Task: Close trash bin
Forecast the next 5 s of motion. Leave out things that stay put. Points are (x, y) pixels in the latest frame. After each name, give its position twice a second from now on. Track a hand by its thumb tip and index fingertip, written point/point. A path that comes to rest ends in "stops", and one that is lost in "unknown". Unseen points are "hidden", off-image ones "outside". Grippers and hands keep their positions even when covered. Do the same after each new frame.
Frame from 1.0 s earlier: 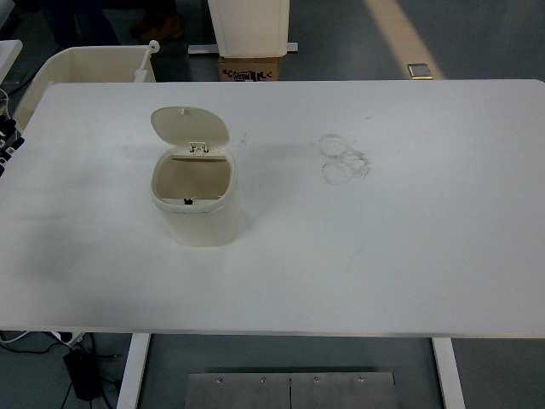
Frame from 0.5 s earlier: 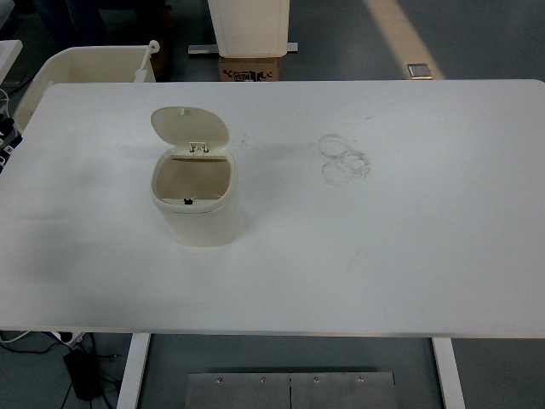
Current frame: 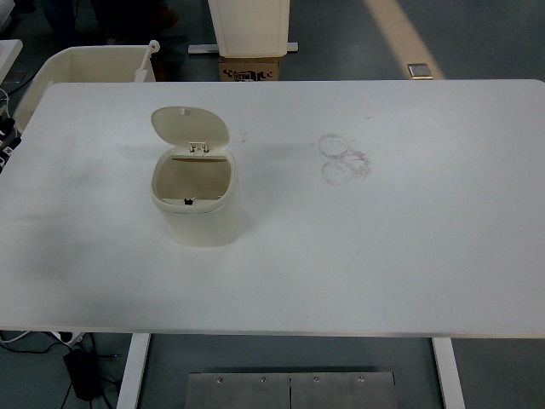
cream trash bin lid: (190, 128) (190, 128) (190, 128) (190, 128) (190, 128) (190, 128) (190, 128) (187, 143) (189, 151) (190, 167) (192, 174)
black and white robot hand: (1, 169)/(20, 139) (2, 144)/(15, 120) (29, 83)/(27, 65) (89, 33)/(80, 18) (190, 17)/(181, 1) (243, 80)/(232, 17) (238, 142)/(239, 78) (221, 177)/(227, 112) (224, 194)/(237, 125) (220, 216)/(233, 151) (215, 228)/(227, 165)

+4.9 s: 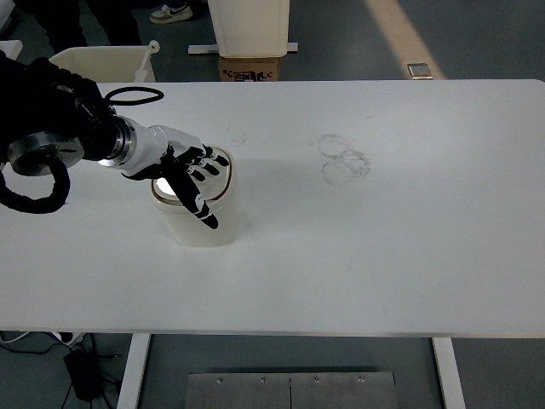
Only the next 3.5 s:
black and white robot hand: (216, 228)/(228, 164) (212, 229)/(223, 167) (212, 217)/(223, 155) (227, 133)/(236, 64) outside outside (66, 24)/(56, 10) (38, 77)/(20, 51)

